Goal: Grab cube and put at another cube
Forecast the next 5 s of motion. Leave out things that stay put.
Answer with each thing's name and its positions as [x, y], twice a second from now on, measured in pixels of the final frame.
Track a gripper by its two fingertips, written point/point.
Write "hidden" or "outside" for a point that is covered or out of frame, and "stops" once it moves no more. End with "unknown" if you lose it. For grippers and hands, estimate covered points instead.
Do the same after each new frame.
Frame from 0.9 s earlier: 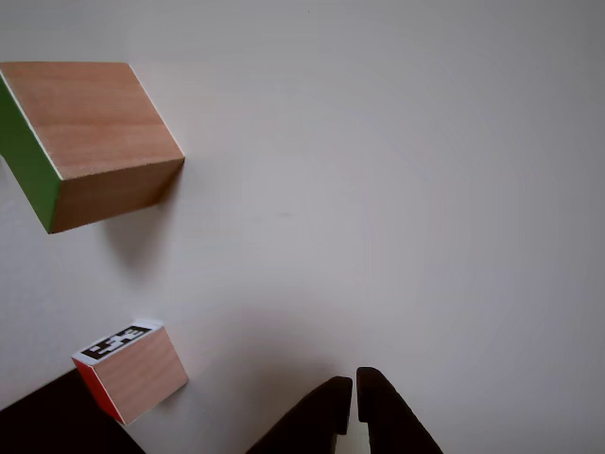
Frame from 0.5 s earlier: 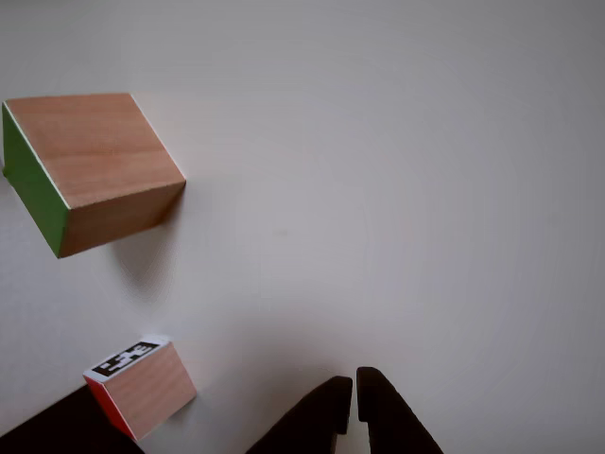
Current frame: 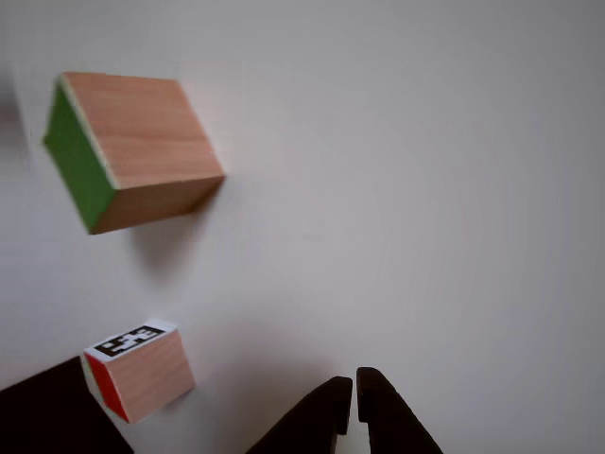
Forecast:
wooden cube with green face: [130, 150] [201, 121] [268, 174] [264, 250] [244, 271] [231, 289] [247, 327] [261, 380] [263, 404] stops
black robot gripper: [345, 378]/[365, 369] [281, 363]/[366, 364] [160, 368]/[366, 363] [109, 375]/[367, 363] [107, 375]/[367, 363] [111, 375]/[367, 362] [111, 375]/[367, 362] [147, 369]/[368, 363] [172, 365]/[370, 363] stops

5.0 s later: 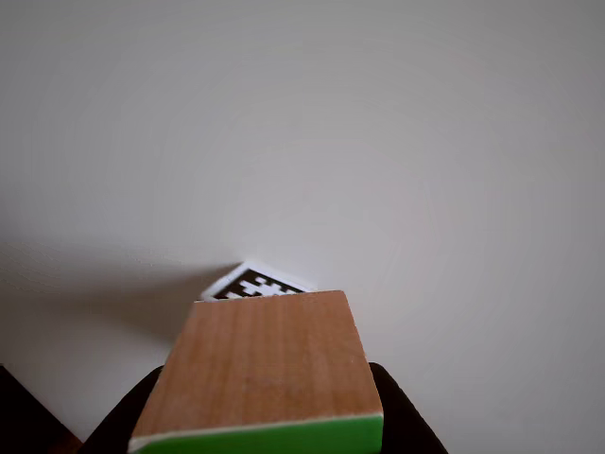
wooden cube with green face: [263, 404] [263, 404] [264, 404] [261, 404] [260, 352] [244, 263] [202, 414] [132, 434] [61, 452] [62, 448] [62, 441]
black robot gripper: [172, 365]/[370, 363] [172, 365]/[370, 363] [172, 365]/[370, 363] [169, 365]/[369, 363] [135, 369]/[366, 362] [153, 374]/[366, 363] [329, 372]/[365, 367] [335, 375]/[365, 368] [341, 377]/[365, 369] stops

